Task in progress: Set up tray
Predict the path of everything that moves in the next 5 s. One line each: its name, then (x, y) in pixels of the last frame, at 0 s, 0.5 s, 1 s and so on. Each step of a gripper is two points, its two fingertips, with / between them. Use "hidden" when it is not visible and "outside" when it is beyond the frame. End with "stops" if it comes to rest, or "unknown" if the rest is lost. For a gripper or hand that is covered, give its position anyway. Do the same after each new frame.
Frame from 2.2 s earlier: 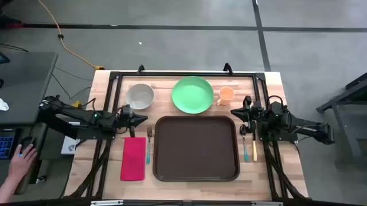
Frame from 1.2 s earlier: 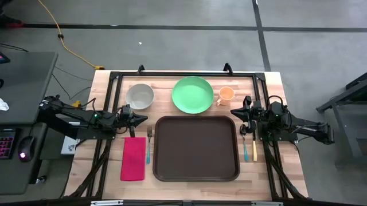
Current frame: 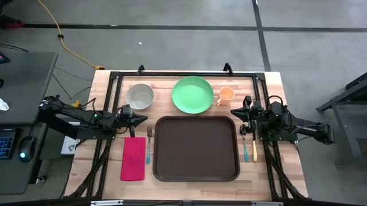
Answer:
robot's left gripper: (147, 118)/(147, 118) (147, 118)/(147, 118) (146, 113)/(146, 114) (144, 109)/(144, 109) (145, 112)/(145, 113) (146, 115)/(146, 115) stops
robot's right gripper: (231, 112)/(231, 112) (231, 112)/(231, 112) (231, 112)/(231, 112) (237, 106)/(237, 106) (243, 102)/(243, 101) (238, 95)/(238, 95) (228, 96)/(228, 95) (231, 100)/(231, 100) stops

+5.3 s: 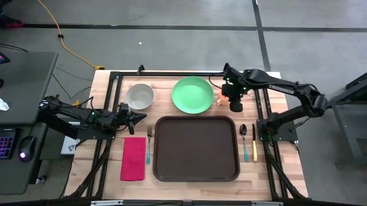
orange cup: (226, 96) (226, 96) (226, 96) (226, 96) (226, 95) (226, 95) (227, 94) (227, 96) (226, 98) (212, 107) (197, 110)
robot's right gripper: (228, 102)/(228, 99) (226, 103)/(226, 98) (227, 103)/(227, 99) (228, 102)/(228, 99) (227, 101)/(227, 99) (230, 101)/(230, 101) (234, 104)/(234, 104) (229, 101)/(229, 101) (226, 105)/(226, 105) (216, 118)/(216, 118) (200, 120)/(200, 120)

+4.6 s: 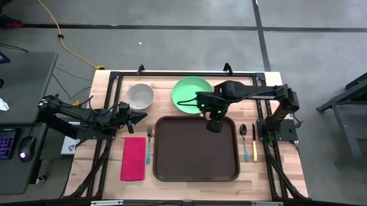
orange cup: (209, 109) (194, 110) (185, 113) (180, 116) (178, 119) (177, 120) (177, 121) (177, 121) stops
robot's left gripper: (147, 114)/(147, 115) (150, 115)/(150, 116) (156, 117)/(156, 118) (163, 117)/(164, 121) (166, 116)/(168, 122) (167, 112)/(169, 118) (171, 113)/(172, 119) (173, 116)/(174, 118) (173, 117)/(174, 119) (170, 119)/(170, 121) (168, 119)/(169, 121)
robot's right gripper: (213, 119)/(213, 119) (198, 120)/(198, 120) (188, 121)/(188, 121) (184, 121)/(184, 121) (182, 124)/(182, 124) (180, 125)/(180, 125) (179, 126)/(179, 126) (182, 125)/(182, 125) (183, 125)/(183, 125) (183, 126)/(183, 124) (182, 124)/(183, 120)

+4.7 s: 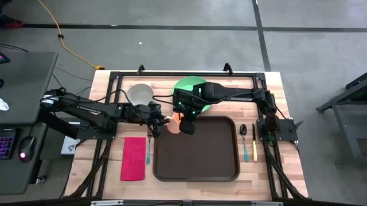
orange cup: (175, 123) (175, 123) (175, 122) (175, 122) (172, 122) (170, 121) (171, 118) (172, 116) (175, 117) (177, 119) (178, 120)
robot's right gripper: (182, 125)/(183, 122) (183, 124)/(183, 120) (188, 123)/(189, 120) (195, 115)/(195, 112) (197, 97)/(198, 94) (205, 84)/(207, 80) (204, 88)/(206, 84) (203, 93)/(205, 89) (202, 94)/(203, 90) (201, 99)/(202, 96) (199, 101)/(201, 97)

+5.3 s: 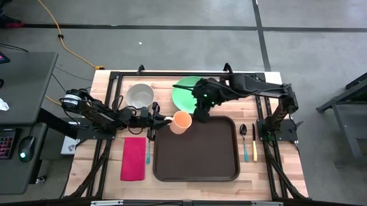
robot's right gripper: (196, 105)/(198, 101) (191, 108)/(193, 105) (190, 113)/(191, 110) (187, 118)/(189, 111) (184, 118)/(186, 109) (183, 119)/(185, 112) (184, 116)/(184, 115) (185, 115)/(185, 115) (187, 115)/(187, 115) (191, 111)/(191, 111) (191, 111)/(191, 111)

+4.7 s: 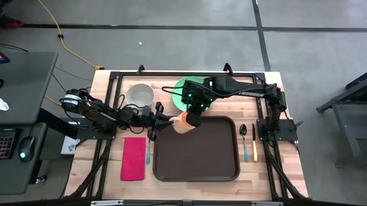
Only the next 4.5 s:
orange cup: (184, 122) (185, 122) (183, 123) (179, 125) (175, 127) (171, 129) (168, 127) (167, 125) stops
robot's left gripper: (174, 120)/(173, 124) (174, 119)/(173, 122) (175, 116)/(173, 125) (161, 108)/(160, 118) (155, 109)/(154, 119) (155, 108)/(155, 118) (150, 103)/(150, 114) (148, 102)/(148, 113) stops
robot's right gripper: (191, 111)/(191, 111) (191, 111)/(191, 111) (192, 111)/(192, 111) (191, 112)/(191, 112) (180, 118)/(180, 118) (173, 121)/(173, 121) (171, 118)/(171, 118) (170, 117)/(170, 117) stops

